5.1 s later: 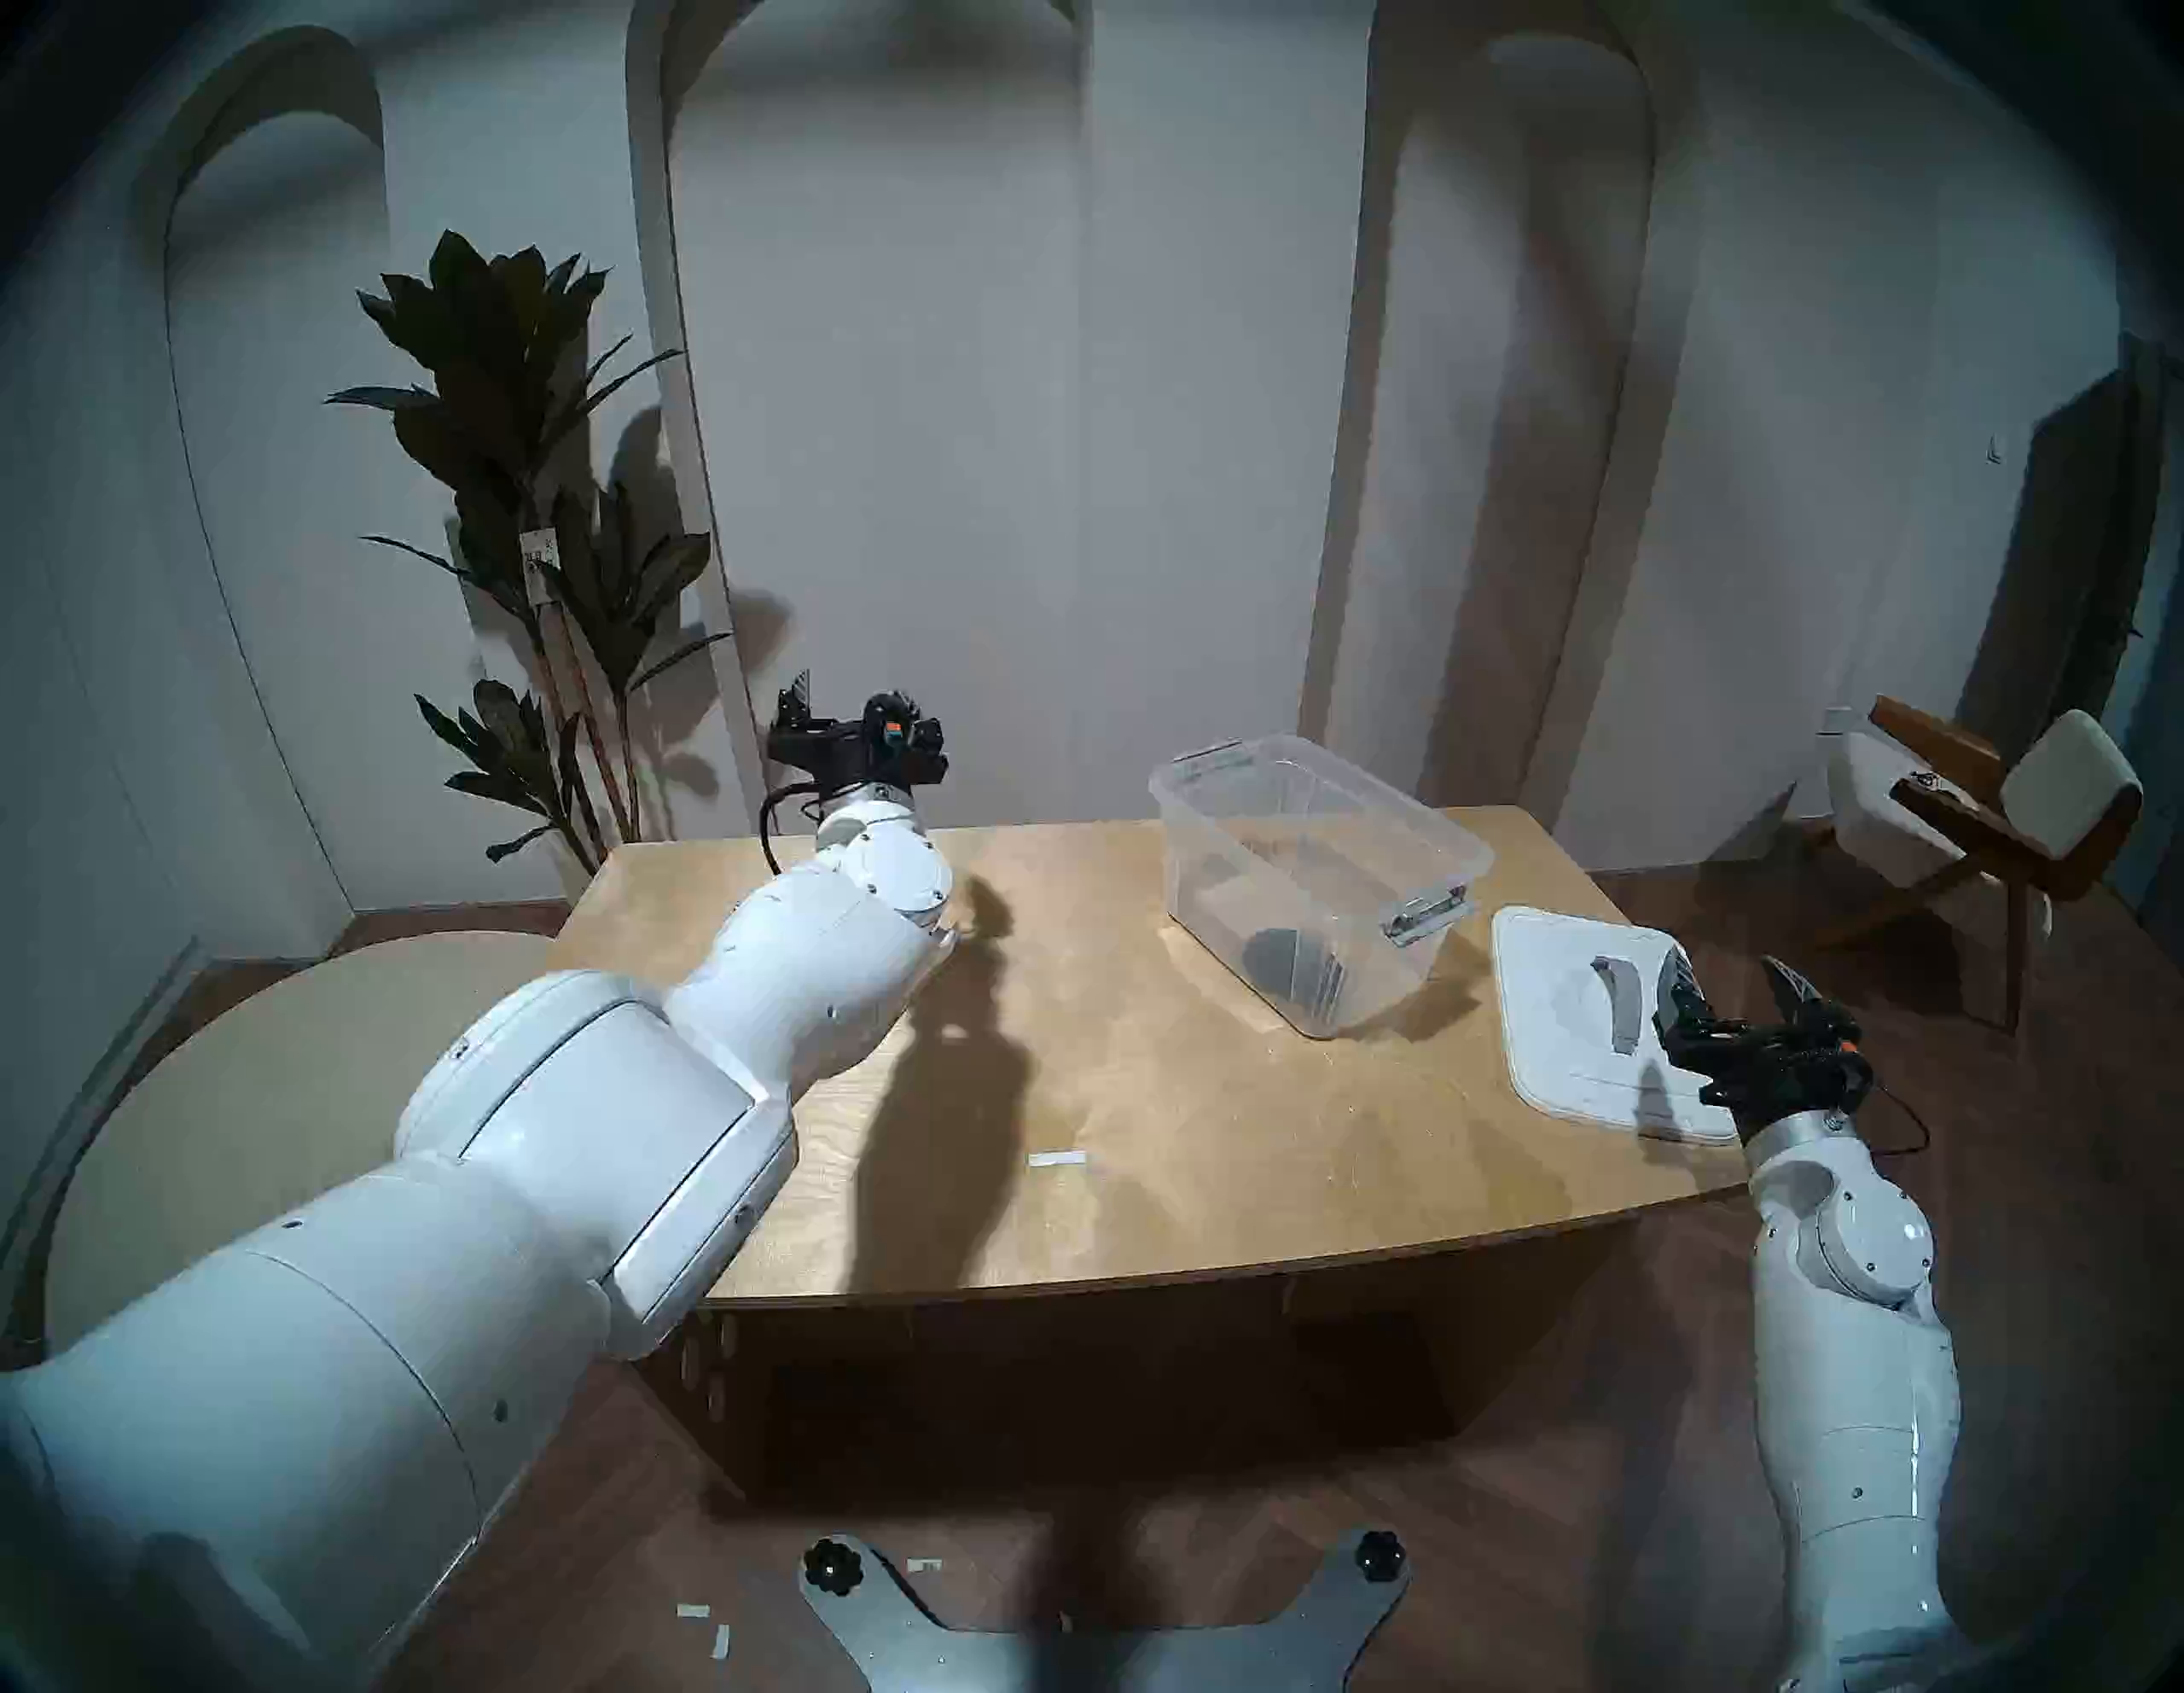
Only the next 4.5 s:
robot's left gripper: (792, 675)/(877, 691) (789, 687)/(875, 704) (796, 678)/(883, 698) (806, 671)/(896, 693) (812, 672)/(904, 695) (810, 682)/(904, 710) (811, 698)/(904, 732) (813, 729)/(904, 765) (804, 757)/(895, 794) (793, 755)/(885, 792)

